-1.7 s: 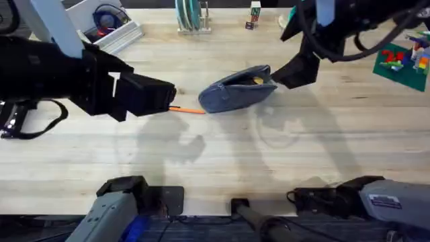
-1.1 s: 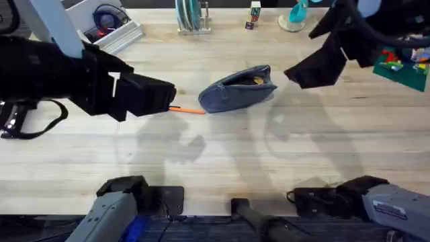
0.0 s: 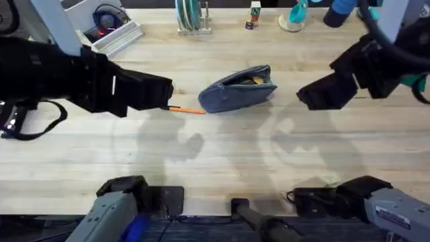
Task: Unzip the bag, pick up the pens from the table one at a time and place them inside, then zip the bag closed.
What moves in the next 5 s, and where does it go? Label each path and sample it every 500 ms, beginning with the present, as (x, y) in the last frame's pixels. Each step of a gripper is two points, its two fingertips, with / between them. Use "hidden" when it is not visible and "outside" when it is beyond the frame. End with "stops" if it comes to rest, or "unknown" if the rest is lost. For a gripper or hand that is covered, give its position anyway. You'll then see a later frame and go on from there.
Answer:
left gripper: (173, 88)/(161, 87) (169, 84)/(164, 87) (162, 78)/(148, 87) (147, 72)/(115, 95) (138, 69)/(91, 112) (158, 80)/(123, 120) (177, 90)/(155, 128) (186, 97)/(169, 130) (187, 104)/(175, 127) (182, 112)/(177, 120) (177, 112)/(173, 117)

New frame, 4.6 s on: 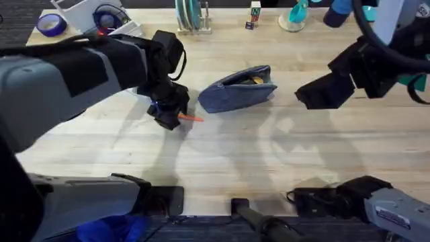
orange pen with black end: (181, 116) (175, 114) (168, 112) (161, 105) (152, 74) (157, 57) (170, 45) (203, 31) (237, 14) (262, 19) (262, 37)
left gripper: (181, 113)/(177, 118) (175, 111)/(172, 117) (170, 110)/(166, 115) (164, 103)/(160, 107) (154, 72)/(150, 76) (161, 57)/(154, 58) (175, 47)/(166, 45) (203, 40)/(196, 36) (232, 28)/(225, 23) (258, 31)/(251, 26) (258, 47)/(252, 42)

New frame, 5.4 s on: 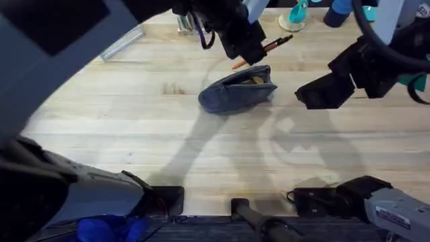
orange pen with black end: (263, 52) (259, 62) (256, 70) (253, 74) (251, 78) hidden hidden (245, 90) stops
left gripper: (258, 60)/(254, 54) (256, 68)/(253, 63) (254, 74)/(251, 69) (253, 78)/(249, 73) (251, 81)/(248, 76) (256, 89)/(243, 72) (259, 91)/(240, 70) (259, 85)/(240, 67) (258, 72)/(240, 60) (251, 66)/(232, 54) (228, 74)/(210, 60)

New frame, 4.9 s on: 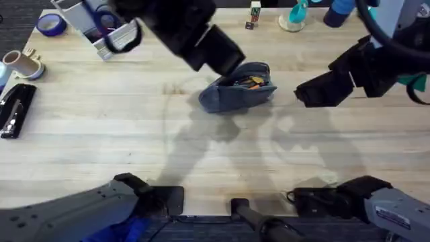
left gripper: (236, 69)/(217, 55) (206, 91)/(189, 79) (192, 100)/(173, 88) (187, 97)/(165, 79) (186, 91)/(160, 65) (183, 88)/(164, 60) (182, 91)/(170, 60) (183, 95)/(175, 62) (185, 99)/(181, 67) stops
right gripper: (295, 93)/(310, 91) (294, 91)/(308, 89) (294, 90)/(307, 88) (293, 89)/(306, 87) (292, 88)/(304, 86) (292, 87)/(304, 86) (292, 86)/(303, 85) (291, 85)/(302, 84) (291, 84)/(301, 84) (287, 83)/(296, 84) (280, 83)/(288, 86)

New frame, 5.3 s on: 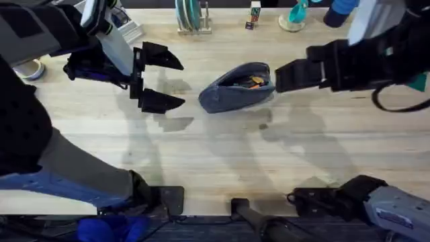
right gripper: (276, 82)/(284, 87) (246, 89)/(260, 92) (220, 94)/(239, 94) (204, 94)/(228, 93) (198, 92)/(223, 91) (196, 93)/(222, 92) (197, 93)/(222, 92) (202, 92)/(221, 91) (210, 92)/(218, 91) (214, 91)/(218, 91) (215, 89)/(218, 89)

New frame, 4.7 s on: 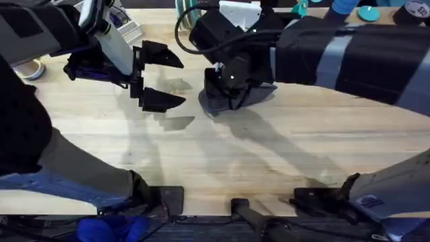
left gripper: (185, 99)/(183, 67) (187, 100)/(186, 67) (189, 100)/(188, 68) (192, 101)/(191, 68) (197, 99)/(196, 68) (206, 101)/(208, 73) (210, 99)/(212, 77) (210, 89)/(210, 85) stops
right gripper: (215, 91)/(218, 90) (215, 89)/(218, 88) (215, 87)/(218, 86) (216, 85)/(218, 84) (216, 85)/(218, 84) (216, 85)/(218, 84) (216, 85)/(218, 84) (216, 85)/(218, 84) (217, 85)/(220, 84) (232, 80)/(234, 79) (241, 77)/(243, 76)

